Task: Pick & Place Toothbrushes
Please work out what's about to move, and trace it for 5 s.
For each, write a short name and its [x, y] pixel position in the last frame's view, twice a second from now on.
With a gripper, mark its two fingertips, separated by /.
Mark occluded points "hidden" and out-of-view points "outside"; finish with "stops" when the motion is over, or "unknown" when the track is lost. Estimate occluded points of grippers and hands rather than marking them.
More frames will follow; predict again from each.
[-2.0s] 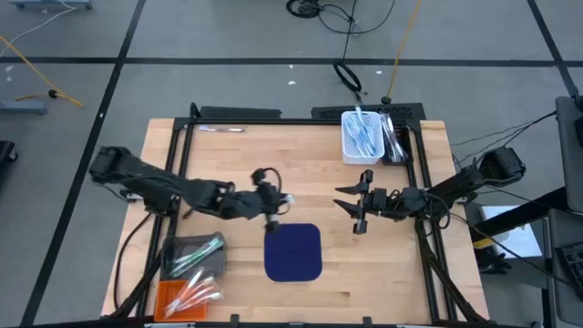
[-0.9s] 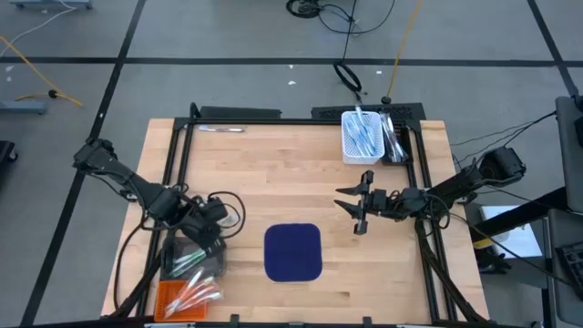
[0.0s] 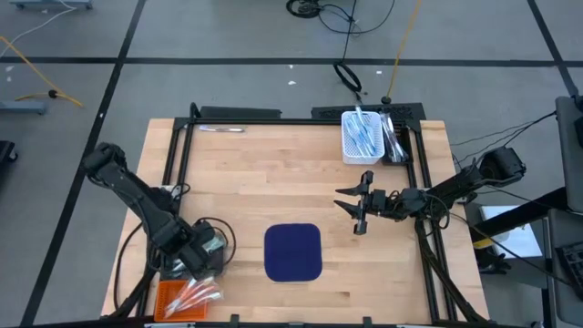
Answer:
robot's left gripper: [191, 253]/[191, 253] [190, 251]/[193, 255] [190, 236]/[194, 241] [207, 202]/[210, 207] [226, 166]/[229, 171] [238, 140]/[241, 144] [234, 128]/[238, 132] [235, 125]/[238, 129] [233, 127]/[236, 131] stops

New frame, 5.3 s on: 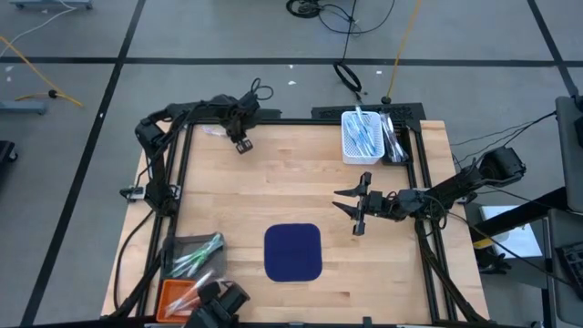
wrapped gray toothbrush: [225, 132] [228, 136] [228, 136] [227, 137] [226, 139] [242, 144] [277, 151] [303, 160] [325, 169] [334, 173] [339, 174]
wrapped orange toothbrush: [191, 307] [193, 313] [194, 315] [197, 316] [199, 317] stops
robot's left gripper: [237, 140]/[237, 140] [239, 139]/[240, 142] [241, 136]/[244, 143] [243, 140]/[243, 141] [243, 134]/[243, 134] [253, 134]/[253, 134] [288, 142]/[288, 142] [310, 154]/[310, 154] [326, 167]/[326, 167] [335, 172]/[335, 172] [339, 174]/[339, 174]
robot's right gripper: [332, 202]/[334, 193] [332, 202]/[333, 194] [331, 203]/[333, 195] [332, 203]/[333, 195] [332, 203]/[333, 195] [332, 203]/[333, 195] [332, 202]/[333, 194] [331, 191]/[334, 183] [333, 180]/[335, 173] [333, 178]/[336, 171] [332, 178]/[332, 176]

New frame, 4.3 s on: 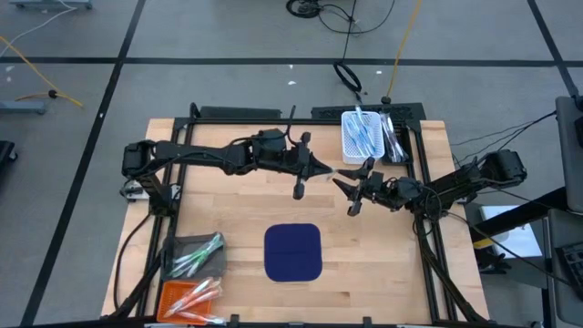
wrapped gray toothbrush: [332, 173] [337, 174] [345, 170] [367, 150] [389, 129] [394, 131] [395, 133] [394, 134] stops
robot's left gripper: [333, 170]/[333, 170] [339, 175]/[339, 175] [339, 166]/[339, 168] [336, 166]/[336, 171] [334, 173]/[335, 179] [334, 174]/[335, 179] [334, 174]/[334, 179] [334, 175]/[334, 181] [334, 175]/[334, 180] [326, 179]/[327, 185] [303, 166]/[304, 171]
robot's right gripper: [333, 178]/[336, 171] [332, 179]/[334, 172] [333, 176]/[333, 175] [350, 156]/[351, 156] [380, 135]/[380, 135] [393, 130]/[394, 130] [395, 131]/[396, 131] [396, 135]/[397, 134] [394, 137]/[400, 135] [386, 137]/[394, 133] [368, 162]/[370, 155]

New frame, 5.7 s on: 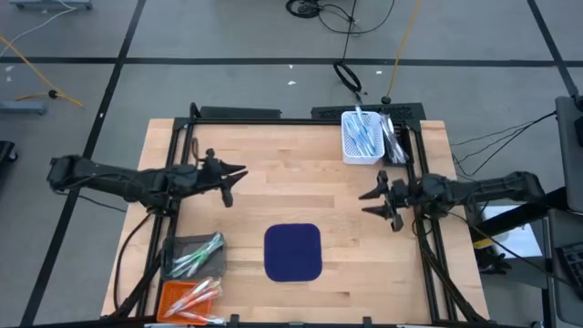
robot's left gripper: [248, 167]/[250, 172] [238, 170]/[240, 175] [237, 180]/[239, 185] stops
robot's right gripper: [362, 208]/[360, 198] [359, 214]/[358, 204] [358, 214]/[358, 205] [359, 210]/[358, 201] [365, 184]/[367, 176] [368, 173]/[370, 166] stops

